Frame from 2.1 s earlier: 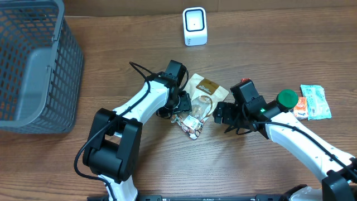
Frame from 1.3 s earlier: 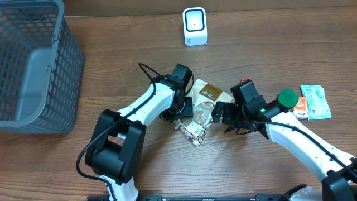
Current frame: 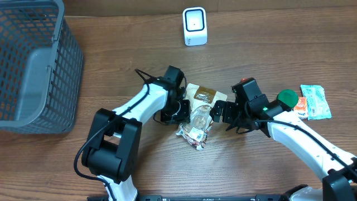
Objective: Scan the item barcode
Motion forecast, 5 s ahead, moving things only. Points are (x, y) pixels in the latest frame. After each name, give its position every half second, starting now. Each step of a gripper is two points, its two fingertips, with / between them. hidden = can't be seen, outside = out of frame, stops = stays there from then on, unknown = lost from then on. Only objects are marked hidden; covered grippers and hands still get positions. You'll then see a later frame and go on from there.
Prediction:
beige snack pouch with brown label: (201, 114) (203, 113) (206, 112) (207, 112) (208, 111) (209, 113) (209, 112) (209, 113) (209, 115) (209, 115) (205, 111)
robot's left gripper: (185, 121)/(186, 121) (185, 116)/(185, 116) (191, 116)/(191, 116) (193, 115)/(194, 115) (198, 117)/(198, 117) (198, 117)/(198, 117) (198, 117)/(198, 117) (190, 116)/(193, 116) (178, 113)/(188, 113) (147, 102)/(159, 99) (128, 105)/(151, 99)
robot's right gripper: (212, 114)/(235, 119) (216, 109)/(237, 116) (214, 108)/(232, 114) (210, 108)/(226, 111) (202, 113)/(214, 112) (204, 113)/(220, 114) (210, 112)/(214, 112) (211, 113)/(214, 113) (212, 113)/(213, 113) (212, 113)/(213, 113) (205, 104)/(205, 104)

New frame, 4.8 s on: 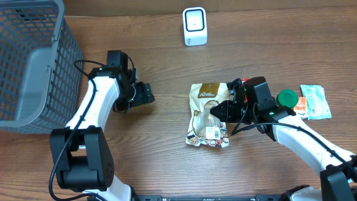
beige snack pouch with brown label: (209, 115) (200, 105) (202, 96) (205, 87) (203, 82) (198, 83) (200, 80) (197, 85) (190, 97) (188, 100) (192, 93)
robot's left gripper: (131, 105)/(153, 99) (127, 105)/(151, 99) (160, 101)/(176, 97) (177, 97)/(187, 95) (183, 96)/(190, 95) (185, 94)/(189, 93) (190, 96)/(192, 96) (189, 97)/(191, 97) (179, 109)/(183, 109) (178, 110)/(181, 109) (180, 101)/(183, 101)
robot's right gripper: (211, 111)/(211, 111) (200, 100)/(200, 100) (209, 92)/(209, 92) (211, 85)/(211, 85) (208, 79)/(208, 79) (203, 80)/(203, 80) (205, 76)/(205, 76) (200, 82)/(207, 88) (207, 108)/(218, 111) (216, 108)/(226, 110) (221, 99)/(230, 99)

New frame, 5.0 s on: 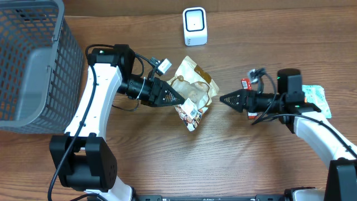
beige snack pouch with brown label: (192, 93) (197, 95) (209, 106) (208, 108) (205, 107) (206, 103) (203, 105) (198, 85) (193, 57) (187, 29) (181, 0)
robot's left gripper: (180, 101)/(183, 101) (183, 105)/(185, 105) (197, 113)/(199, 114) (197, 113)/(199, 114) (194, 109)/(197, 112) (171, 87)/(192, 93) (140, 79)/(164, 75) (112, 81)/(137, 73) stops
robot's right gripper: (221, 99)/(230, 99) (227, 96)/(230, 94) (223, 96)/(227, 94) (211, 104)/(213, 99) (212, 102)/(212, 101) (212, 101)/(213, 100) (211, 103)/(212, 101) (210, 85)/(211, 82) (217, 39)/(221, 36) (198, 34)/(202, 27) (196, 12)/(200, 6)

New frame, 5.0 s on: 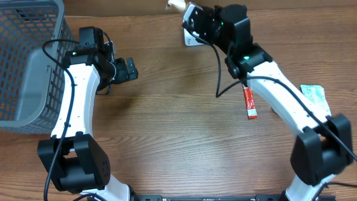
beige snack pouch with brown label: (181, 0) (186, 0) (188, 2) (187, 11) (187, 8) (186, 15) (187, 16) (187, 18) (194, 36) (212, 80) (227, 112)
robot's right gripper: (196, 12)/(200, 6) (195, 8)/(199, 3) (193, 11)/(197, 6) (192, 18)/(195, 14) (192, 13)/(196, 9) (189, 23)/(192, 18) (186, 27)/(189, 22) (186, 31)/(190, 26) (190, 18)/(195, 14) (215, 61)/(220, 57) (232, 117)/(237, 114)

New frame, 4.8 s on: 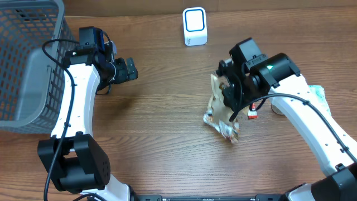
beige snack pouch with brown label: (225, 109) (231, 117) (235, 126) (233, 134) (232, 134) (232, 133) (232, 132) (233, 125) (234, 120) stops
robot's right gripper: (228, 105)/(233, 102) (235, 121)/(240, 118) (233, 118)/(247, 110) (223, 111)/(248, 102) (224, 128)/(247, 127) (232, 133)/(249, 133) (236, 131)/(245, 131) (240, 116)/(245, 116) (239, 105)/(253, 104) (231, 97)/(259, 95) (231, 97)/(259, 95)

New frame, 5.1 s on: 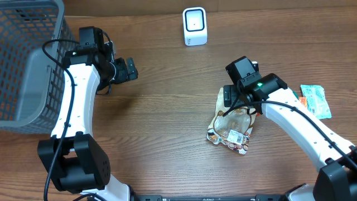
robot's right gripper: (231, 97)/(259, 95) (231, 97)/(259, 95) (243, 83)/(275, 83) (283, 95)/(319, 96) (322, 128)/outside (320, 115)/(355, 118) (305, 112)/(340, 105) (274, 112)/(303, 109) (269, 115)/(300, 112) stops

